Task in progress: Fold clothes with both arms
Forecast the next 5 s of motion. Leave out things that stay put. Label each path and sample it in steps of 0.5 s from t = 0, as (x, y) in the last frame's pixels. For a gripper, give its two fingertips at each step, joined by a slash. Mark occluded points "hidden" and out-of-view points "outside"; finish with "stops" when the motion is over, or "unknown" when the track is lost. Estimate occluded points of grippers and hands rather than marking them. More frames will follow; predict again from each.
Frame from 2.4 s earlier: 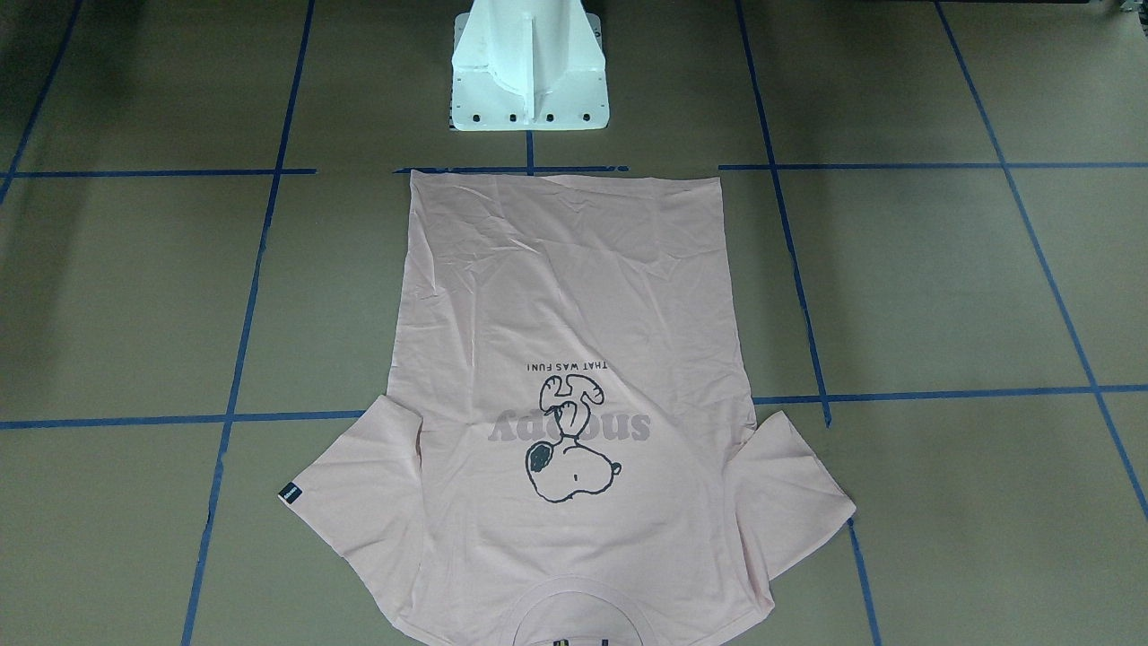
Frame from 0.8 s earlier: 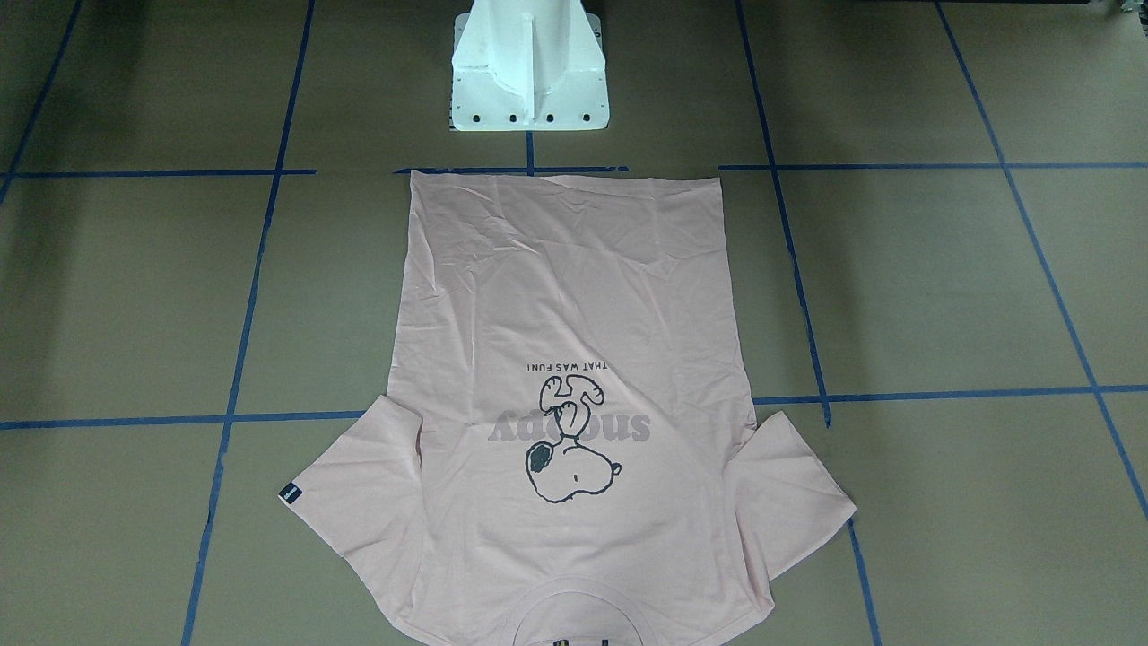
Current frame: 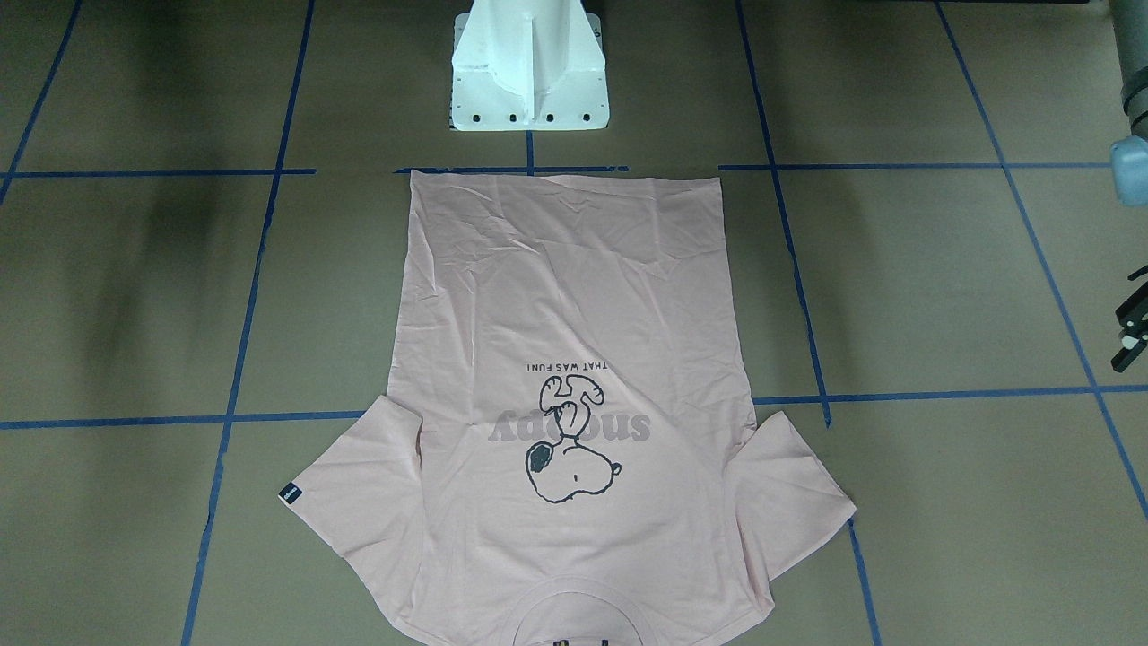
robot's left gripper: outside/(1121, 370) outside/(1107, 371) outside/(1105, 371) outside/(1104, 370) outside/(1103, 370) outside/(1103, 370) outside/(1102, 370) outside/(1102, 370) outside/(1102, 370) outside/(1102, 370) outside/(1089, 372)
robot's right gripper: outside (167, 496)/(99, 494) (267, 507)/(211, 504) (308, 500)/(259, 498) (312, 507)/(270, 504) (309, 507)/(273, 505) (295, 507)/(293, 507) (351, 508)/(349, 507) (440, 485)/(438, 485) (465, 478)/(463, 477) (488, 492)/(448, 484)

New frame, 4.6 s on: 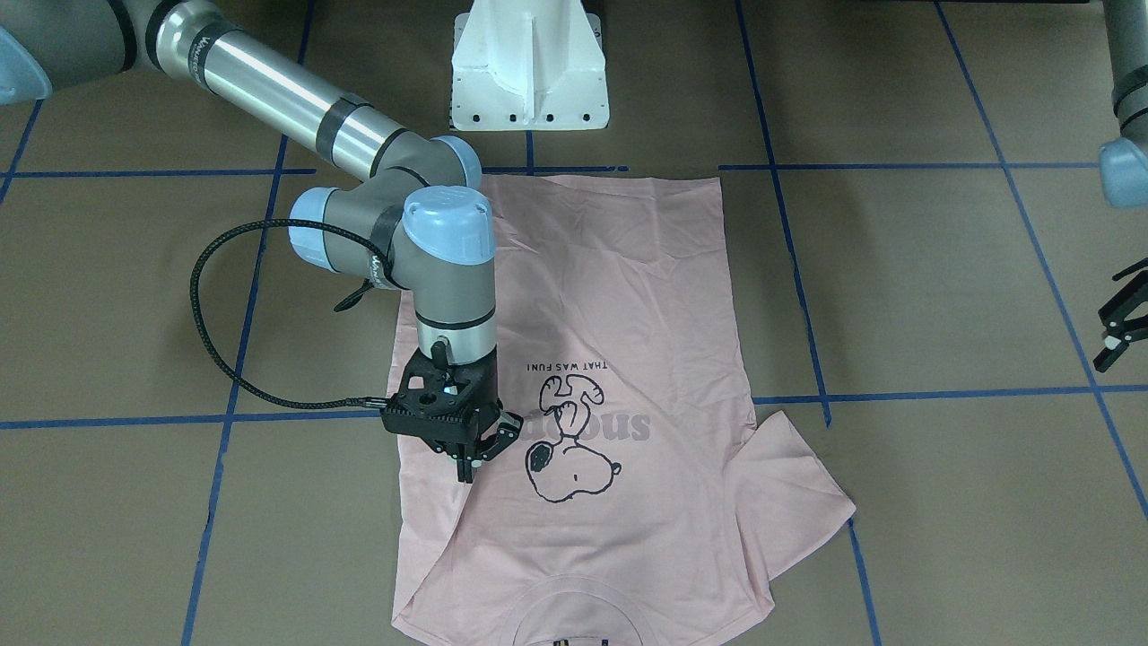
robot's left gripper: outside/(1102, 370) outside/(1082, 372) (1077, 423)/(999, 391) (949, 451)/(892, 437) (867, 486)/(826, 482) (856, 502)/(823, 499) (858, 510)/(833, 509) (837, 512)/(837, 512) (777, 502)/(777, 502) (686, 481)/(685, 481) (700, 476)/(662, 476)
robot's right gripper: (469, 478)/(466, 478) (487, 494)/(442, 486) (395, 518)/(310, 518) (157, 502)/(59, 526) (119, 488)/(21, 513) (118, 485)/(20, 511) (118, 484)/(21, 509) (120, 483)/(23, 508) (123, 483)/(26, 507) (129, 480)/(33, 505) (192, 455)/(101, 477)

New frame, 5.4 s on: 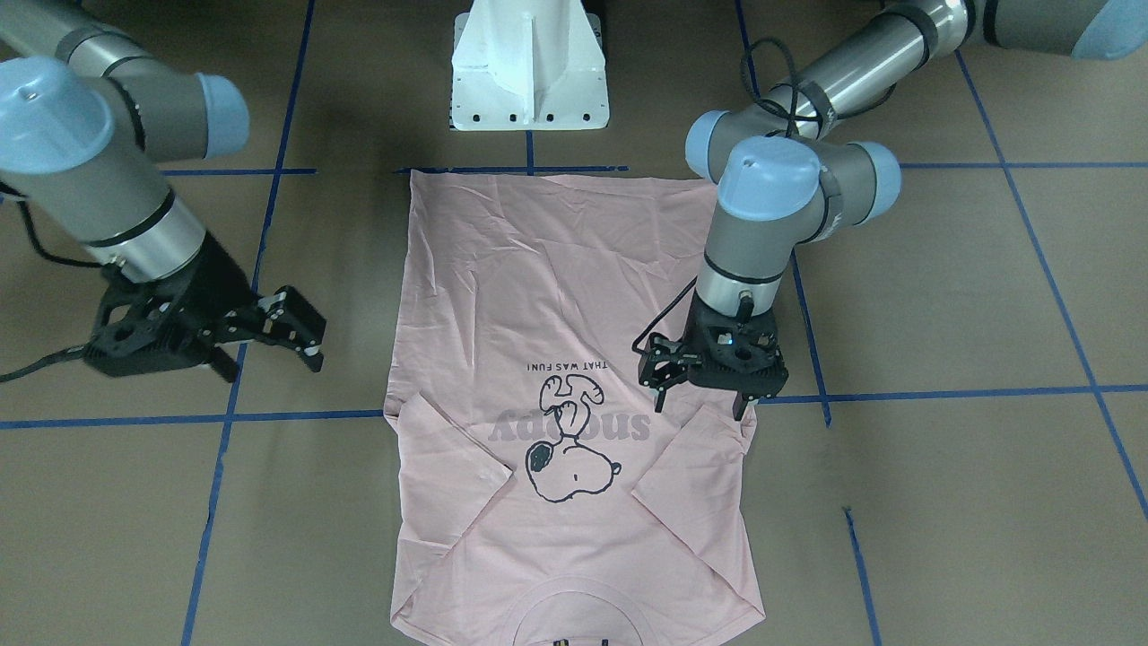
robot's left gripper: (732, 420)/(661, 412) (734, 299)/(670, 286) (729, 198)/(676, 192) (725, 180)/(692, 180) (720, 182)/(695, 183) (721, 187)/(699, 188) (712, 187)/(696, 188) (700, 186)/(699, 186) stops
robot's right gripper: (316, 367)/(238, 378) (430, 213)/(365, 213) (447, 158)/(389, 158) (450, 150)/(393, 151) (452, 150)/(394, 150) (451, 150)/(394, 150) (451, 150)/(393, 151) (450, 155)/(401, 153) (442, 170)/(407, 164) (437, 180)/(408, 175) (424, 185)/(415, 183)

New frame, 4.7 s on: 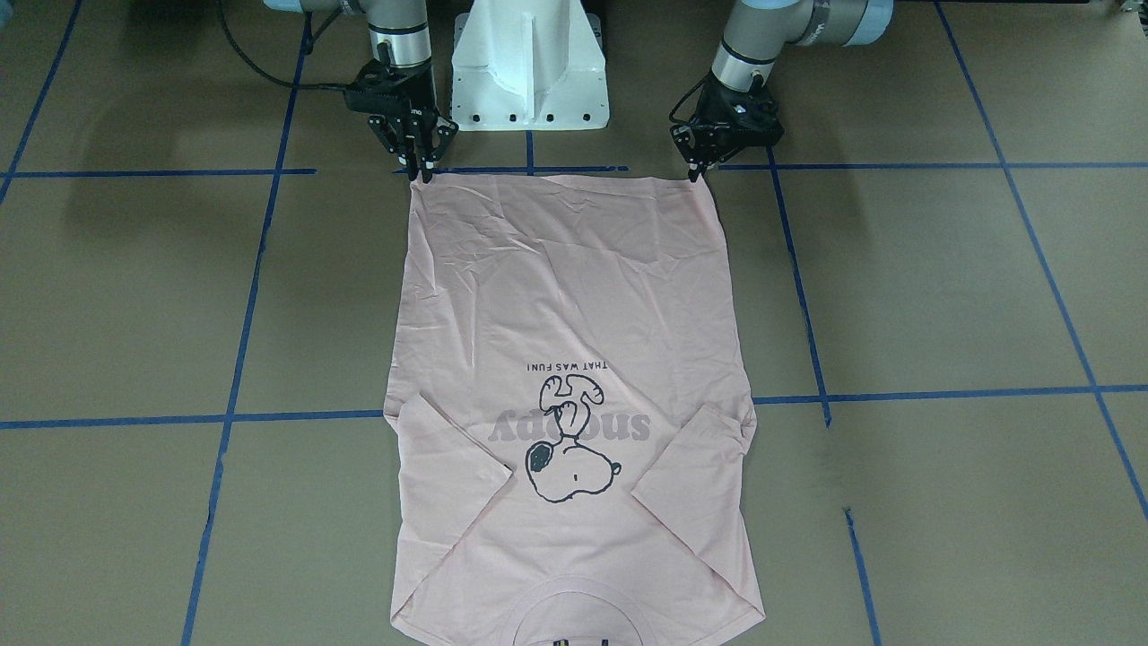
pink Snoopy T-shirt: (570, 418) (569, 415) (568, 412) (562, 362) (552, 266) (557, 302) (563, 354) (560, 372) stops
robot's left gripper: (693, 182)/(692, 182) (691, 182)/(690, 182) (688, 175)/(687, 175) (692, 98)/(691, 98) (717, 11)/(716, 11) (751, 141)/(749, 141) (774, 282)/(773, 282) (764, 363)/(762, 363) (761, 402)/(760, 402) (764, 424)/(762, 424) (802, 384)/(746, 375)
robot's right gripper: (430, 182)/(414, 180) (422, 186)/(416, 185) (415, 178)/(415, 178) (382, 94)/(382, 94) (346, 27)/(345, 27) (351, 96)/(350, 96) (361, 270)/(361, 269) (354, 389)/(354, 388) (370, 442)/(369, 442) (377, 450)/(368, 449) (388, 444)/(331, 444)

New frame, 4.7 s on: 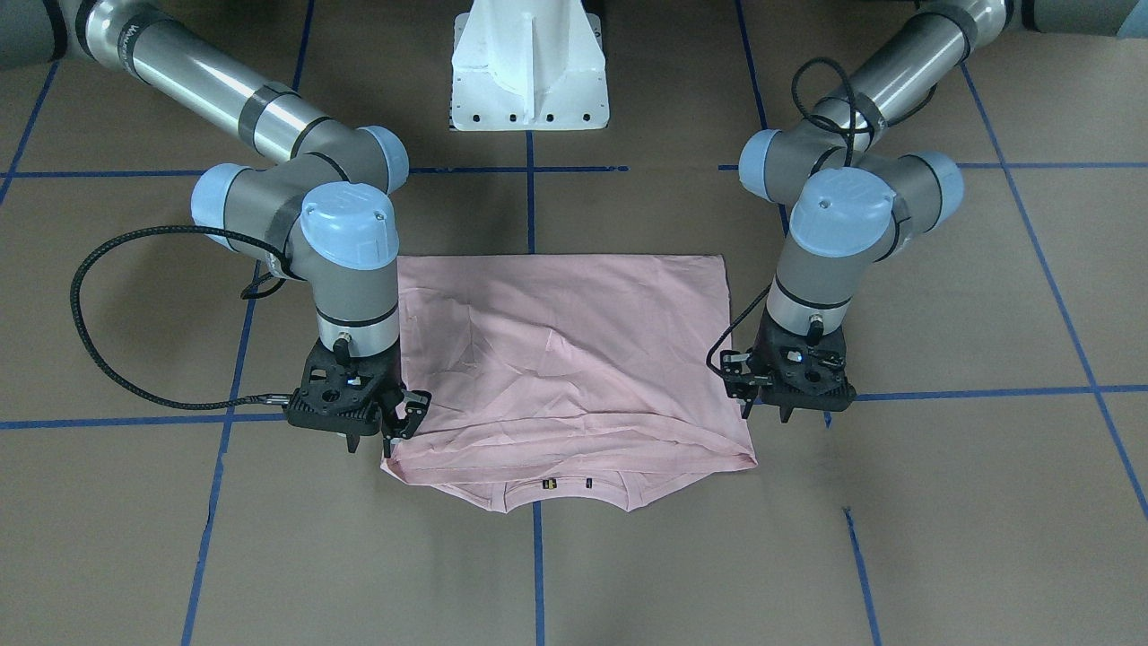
pink Snoopy T-shirt: (563, 375) (563, 375) (563, 375) (563, 375) (563, 375) (568, 377) (589, 389) (633, 424) (677, 459) (691, 470) (691, 470)
robot's left gripper: (780, 419)/(748, 416) (822, 343)/(754, 332) (761, 282)/(723, 279) (728, 274)/(698, 273) (721, 272)/(697, 270) (713, 271)/(713, 271) (769, 327)/(768, 327) (827, 478)/(827, 478) (897, 548)/(895, 548) (925, 535)/(872, 524) (933, 517)/(856, 499)
robot's right gripper: (386, 452)/(359, 448) (382, 430)/(307, 434) (375, 422)/(298, 428) (372, 422)/(295, 428) (371, 422)/(294, 428) (371, 423)/(294, 429) (369, 424)/(292, 430) (369, 426)/(291, 431) (372, 426)/(295, 430) (435, 445)/(373, 443) (518, 464)/(475, 459)

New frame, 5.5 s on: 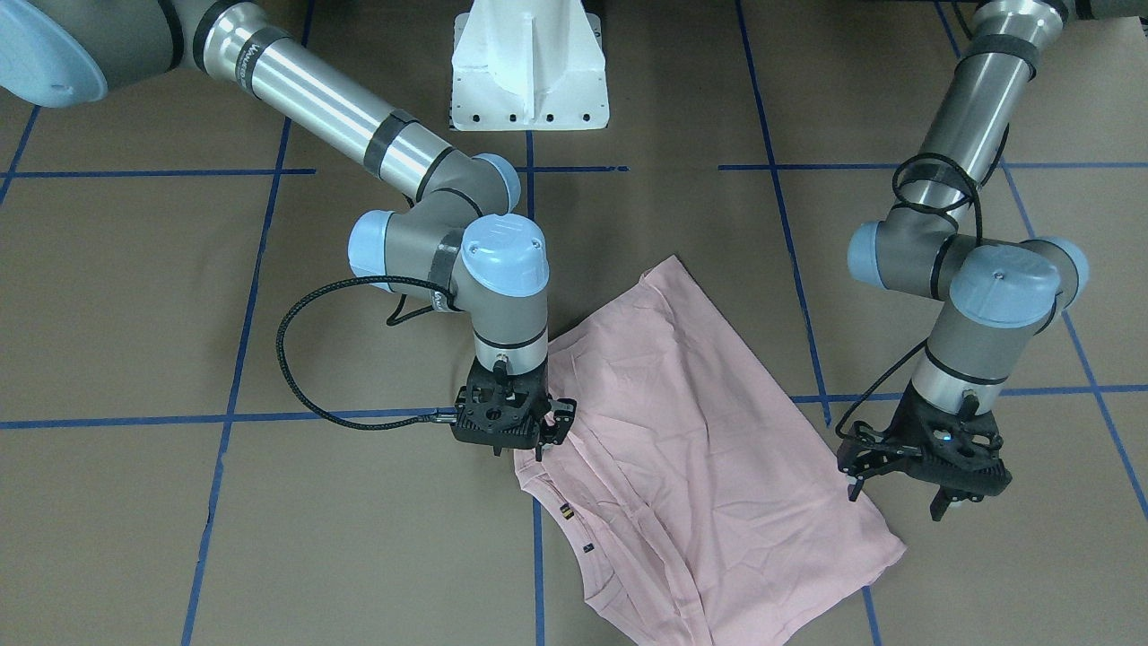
pink Snoopy T-shirt: (691, 470) (691, 470) (691, 470) (691, 470) (679, 467) (649, 453) (585, 420) (561, 407) stops
robot's right gripper: (539, 456)/(502, 451) (529, 453)/(503, 450) (529, 449)/(509, 447) (526, 446)/(517, 445) (523, 440)/(521, 440) (484, 404)/(483, 404) (445, 323)/(443, 323) (440, 296)/(420, 297) (481, 277)/(426, 279) (494, 264)/(462, 270) (477, 266)/(463, 269)

